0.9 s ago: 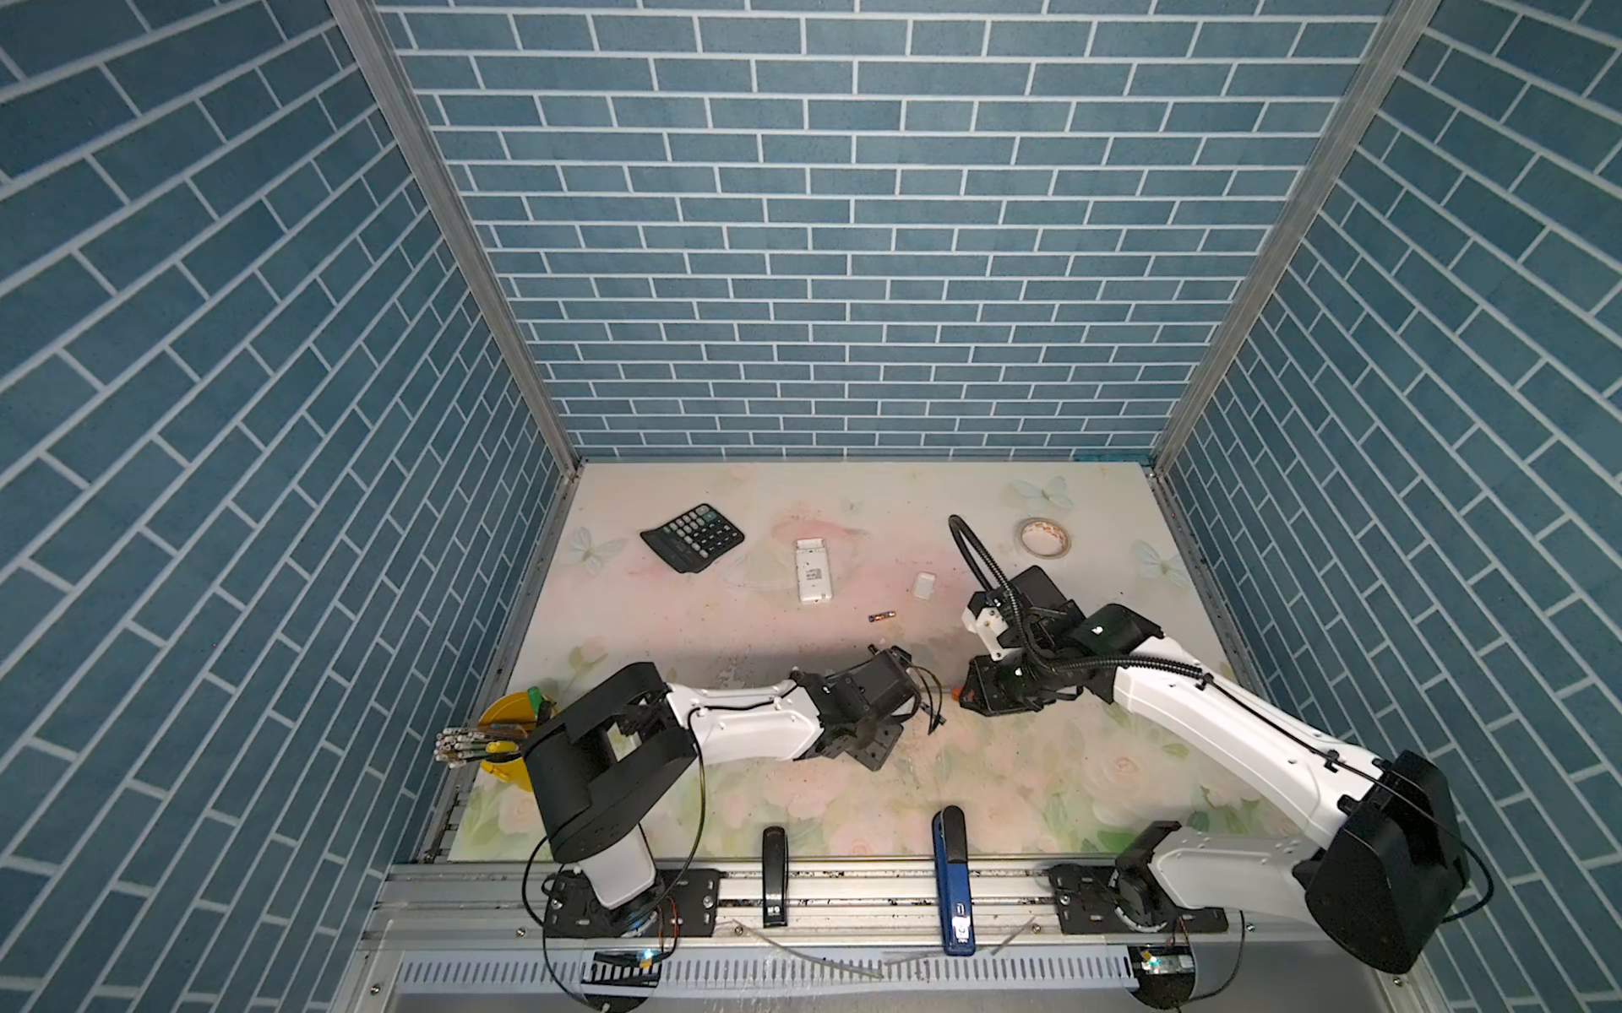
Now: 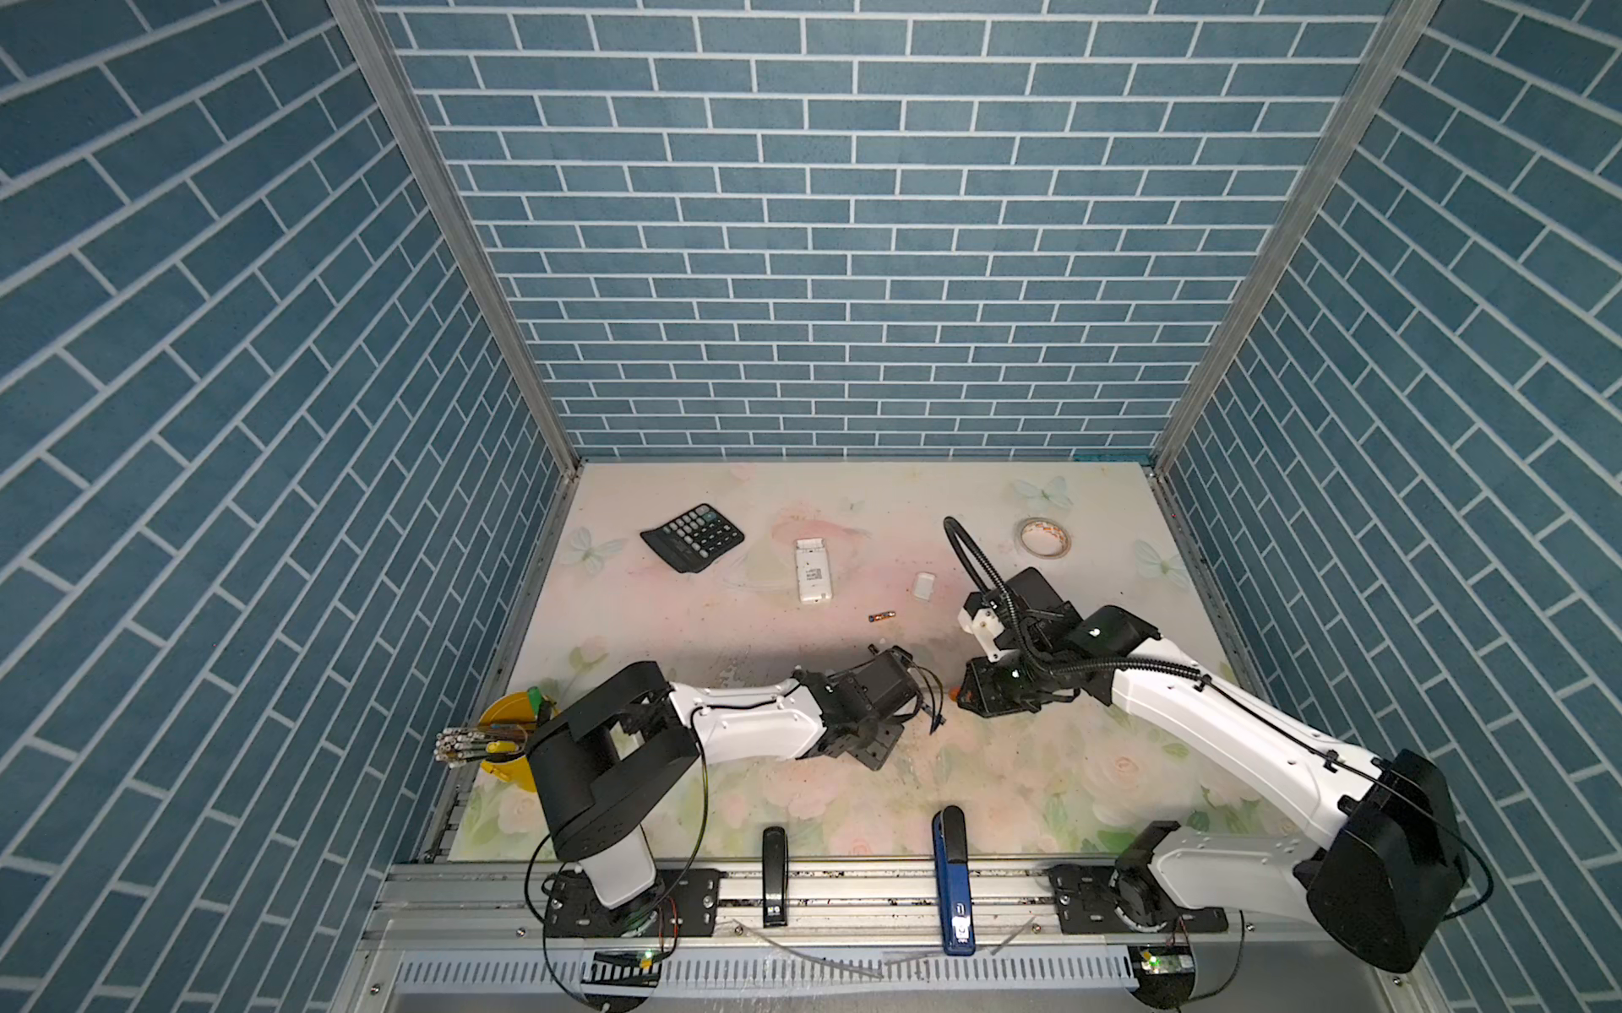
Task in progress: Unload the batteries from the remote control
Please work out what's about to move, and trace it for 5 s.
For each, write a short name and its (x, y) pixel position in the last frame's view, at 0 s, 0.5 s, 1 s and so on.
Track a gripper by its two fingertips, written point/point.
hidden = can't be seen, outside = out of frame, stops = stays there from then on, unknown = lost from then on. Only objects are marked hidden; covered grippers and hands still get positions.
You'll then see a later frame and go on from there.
orange-handled screwdriver: (945, 689) (944, 689) (943, 689) (932, 664) (920, 610) (970, 601) (996, 604) (999, 600) (993, 595) stops
robot's left gripper: (858, 725)/(886, 745) (858, 725)/(886, 746) (858, 725)/(886, 745) (859, 722)/(887, 743) (862, 721)/(890, 742) (863, 718)/(892, 739) (861, 715)/(890, 736) (854, 708)/(889, 730) (842, 707)/(885, 733) (843, 699)/(889, 723) (825, 686)/(874, 706)
robot's right gripper: (956, 701)/(970, 699) (956, 700)/(970, 697) (953, 699)/(967, 696) (936, 681)/(949, 677) (931, 620)/(943, 615) (969, 612)/(983, 610) (981, 610)/(996, 610) (985, 600)/(998, 601) (982, 594)/(995, 595) (981, 597)/(994, 598) (969, 621)/(989, 622)

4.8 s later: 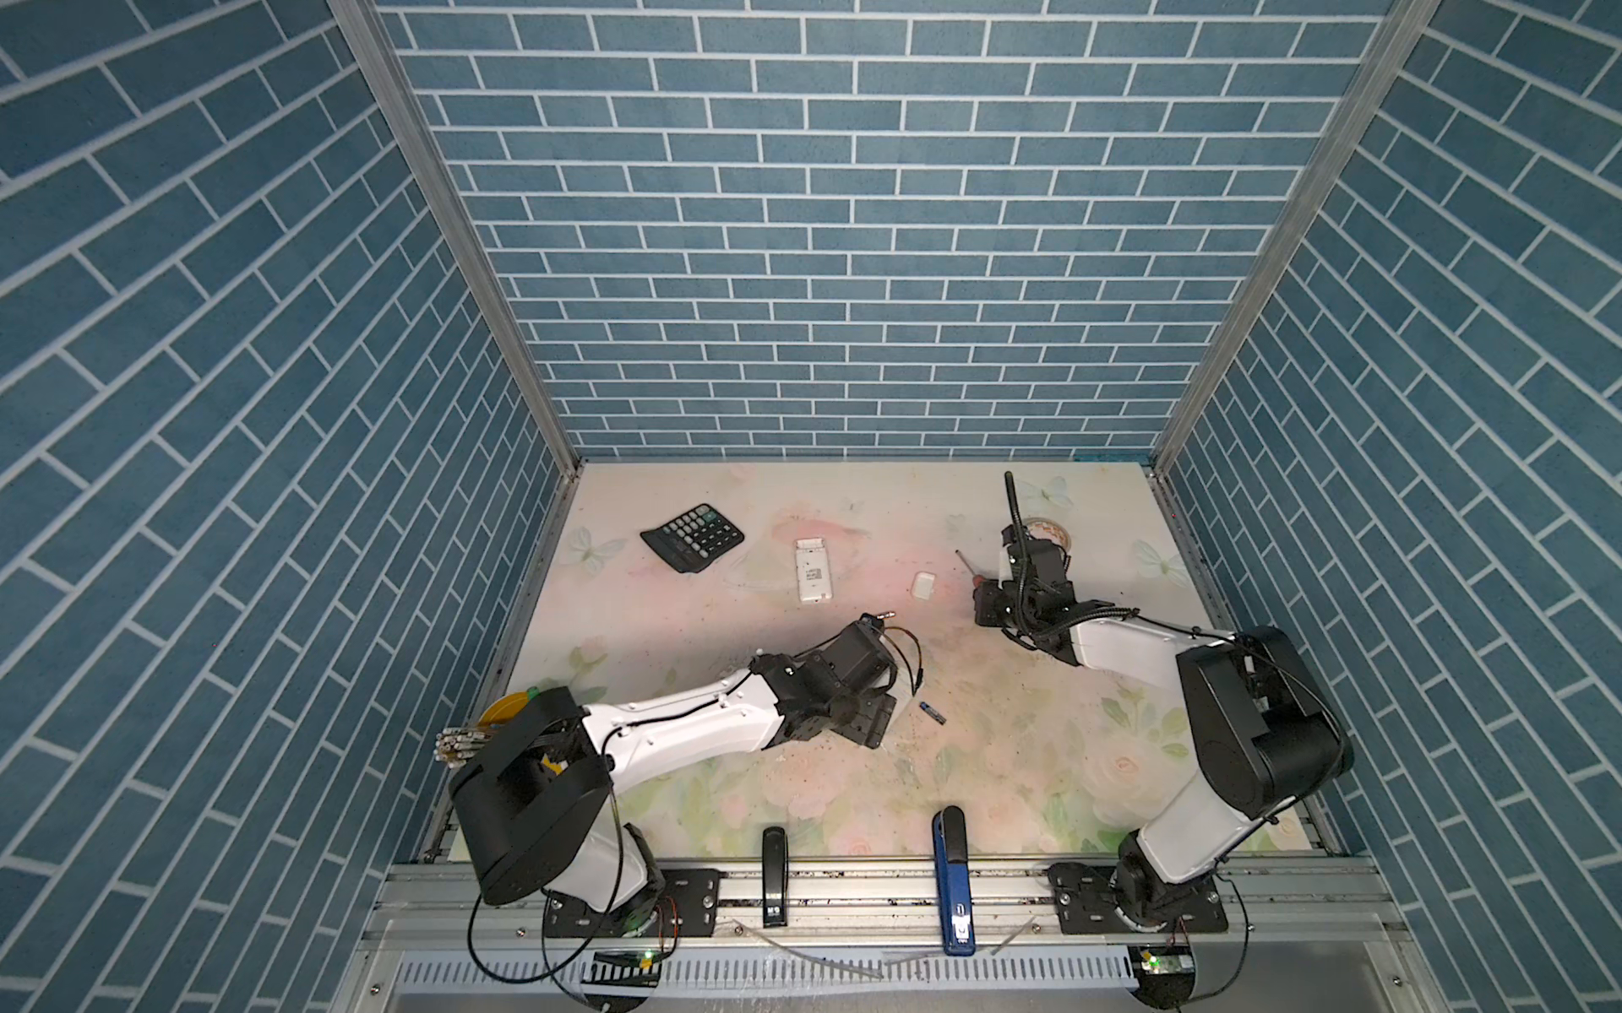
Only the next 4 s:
robot's left gripper: (836, 691)/(884, 714) (796, 671)/(847, 682) (715, 625)/(778, 618) (612, 603)/(680, 586) (587, 622)/(652, 605) (609, 606)/(671, 596) (628, 599)/(689, 596) (640, 591)/(700, 593) (640, 591)/(700, 593)
robot's right gripper: (974, 597)/(988, 598) (964, 620)/(990, 622) (968, 621)/(1018, 624) (1008, 579)/(1067, 581) (1047, 594)/(1116, 602) (1093, 592)/(1163, 609) (1102, 597)/(1169, 615) (1105, 599)/(1169, 615) (1094, 596)/(1156, 610)

